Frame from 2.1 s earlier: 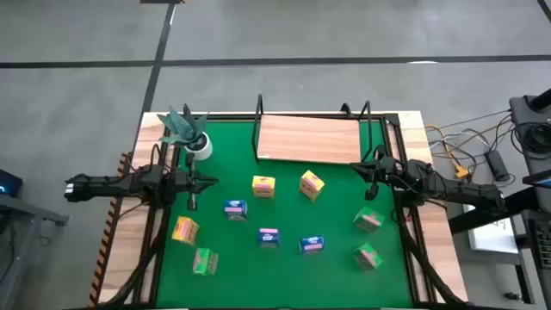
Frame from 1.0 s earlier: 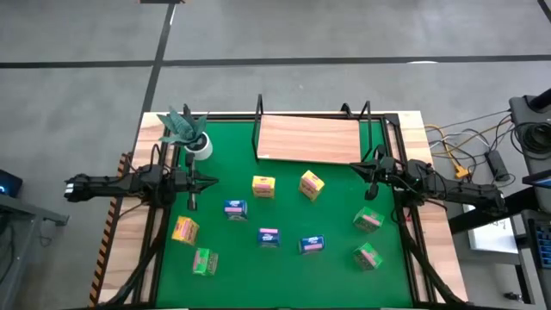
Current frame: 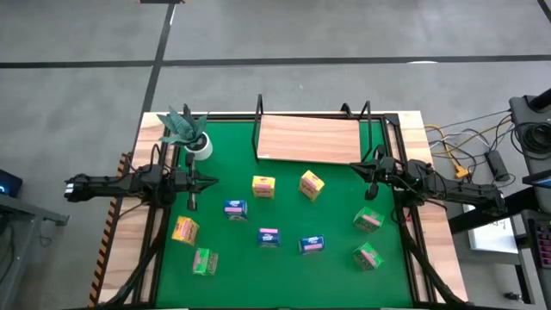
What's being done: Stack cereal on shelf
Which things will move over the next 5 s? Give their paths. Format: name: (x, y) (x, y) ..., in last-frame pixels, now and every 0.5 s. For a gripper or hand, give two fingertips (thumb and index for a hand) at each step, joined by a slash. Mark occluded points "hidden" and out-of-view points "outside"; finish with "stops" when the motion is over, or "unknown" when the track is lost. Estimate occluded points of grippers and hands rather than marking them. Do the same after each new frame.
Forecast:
robot's left gripper: (219, 181)/(219, 181) (219, 181)/(219, 181) (216, 177)/(216, 177) (198, 163)/(198, 163) (193, 161)/(193, 161) (236, 164)/(236, 164) (256, 173)/(256, 173) (262, 186)/(262, 186) (262, 177)/(262, 190) stops
robot's right gripper: (346, 167)/(346, 167) (346, 167)/(346, 167) (346, 167)/(347, 167) (347, 166)/(347, 166) (353, 157)/(353, 157) (368, 152)/(368, 152) (374, 153)/(374, 153) (362, 154)/(362, 154) (355, 155)/(355, 155) stops

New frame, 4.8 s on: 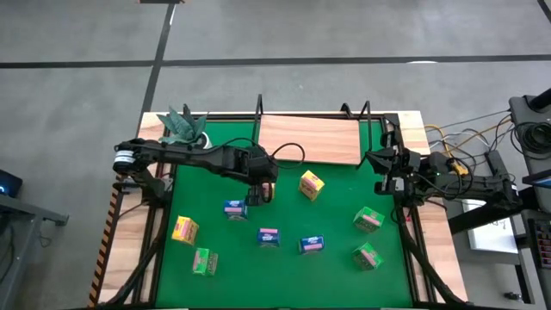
yellow cereal box: (263, 187) (263, 187) (268, 184) (275, 165) (285, 124) (280, 117) (279, 117) (279, 117) (279, 117) (279, 117) hidden
human hand: outside outside outside outside (250, 308)/(258, 299) (237, 307)/(253, 288) (234, 306)/(253, 284) (235, 305)/(255, 280) (242, 307)/(256, 285) (249, 308)/(257, 294) outside
robot's left gripper: (266, 174)/(266, 188) (265, 177)/(265, 189) (266, 179)/(265, 187) (278, 157)/(277, 166) (286, 108)/(286, 117) (276, 108)/(276, 116) (278, 107)/(278, 115) (280, 110)/(280, 119) (280, 107)/(280, 120) (291, 114)/(291, 128) (319, 149)/(318, 162)

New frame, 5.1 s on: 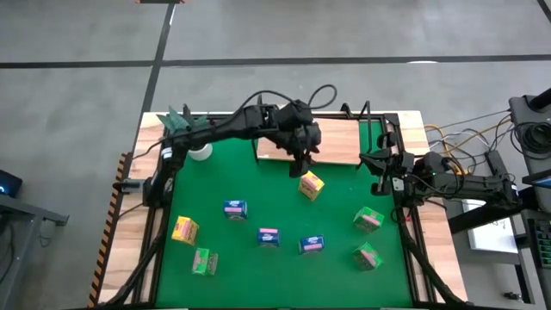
robot's left gripper: (318, 153)/(318, 165) (290, 124)/(288, 136) (285, 132)/(284, 140) (307, 173)/(303, 181) (311, 182)/(307, 190) (315, 176)/(311, 185) (317, 170)/(311, 186) (316, 173)/(311, 187) (315, 175)/(311, 185) (316, 173)/(312, 182) (316, 170)/(311, 184)

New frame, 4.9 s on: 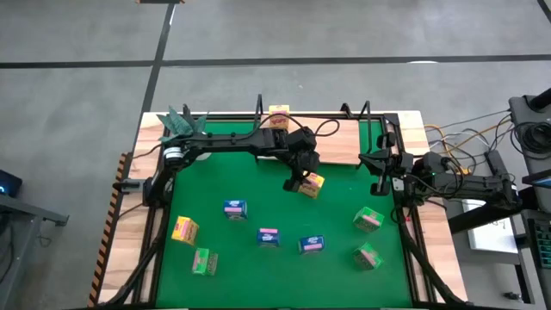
yellow cereal box: (311, 184) (311, 184) (311, 184) (305, 172) (299, 159) (287, 133) (286, 134) (283, 136) stops
robot's left gripper: (316, 171)/(311, 183) (315, 174)/(309, 187) (313, 177)/(310, 185) (312, 173)/(309, 180) (299, 148)/(297, 155) (286, 127)/(286, 134) (286, 129)/(286, 136) (284, 129)/(284, 138) (283, 129)/(283, 140) (283, 138)/(282, 145) (279, 141)/(278, 143)

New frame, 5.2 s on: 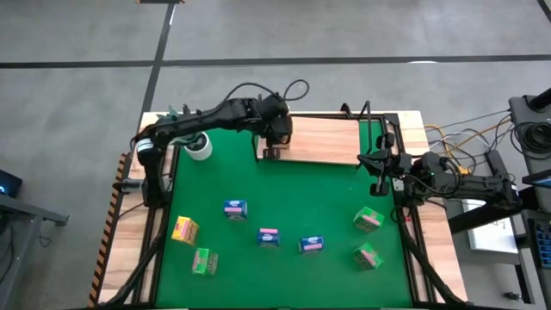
robot's left gripper: (285, 136)/(285, 138) (282, 130)/(282, 132) (290, 125)/(290, 127) (289, 125)/(289, 127) (287, 121)/(288, 123) (290, 116)/(290, 119) (280, 101)/(280, 103) (274, 103)/(274, 105) (273, 105)/(273, 107) (273, 103)/(273, 105) (272, 112)/(273, 114)

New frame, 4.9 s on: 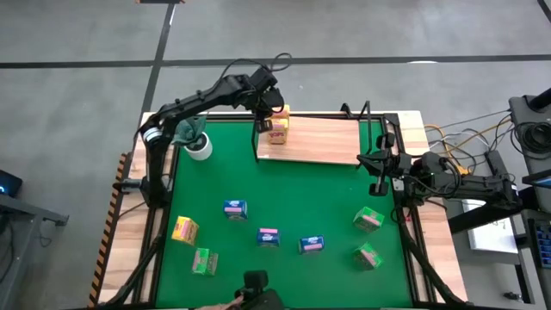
human hand: (228, 308)/(243, 297) (226, 308)/(241, 294) (229, 308)/(244, 296) (233, 308)/(250, 295) (237, 308)/(254, 292) (239, 308)/(256, 292) (241, 308)/(257, 291) outside outside outside outside
robot's left gripper: (272, 112)/(272, 114) (270, 109)/(271, 111) (273, 107)/(273, 109) (278, 108)/(278, 110) (288, 102)/(289, 104) (286, 105)/(286, 107) (284, 105)/(285, 107) (286, 104)/(287, 106) (303, 159)/(302, 161) (279, 212)/(278, 215) (244, 196)/(243, 199)

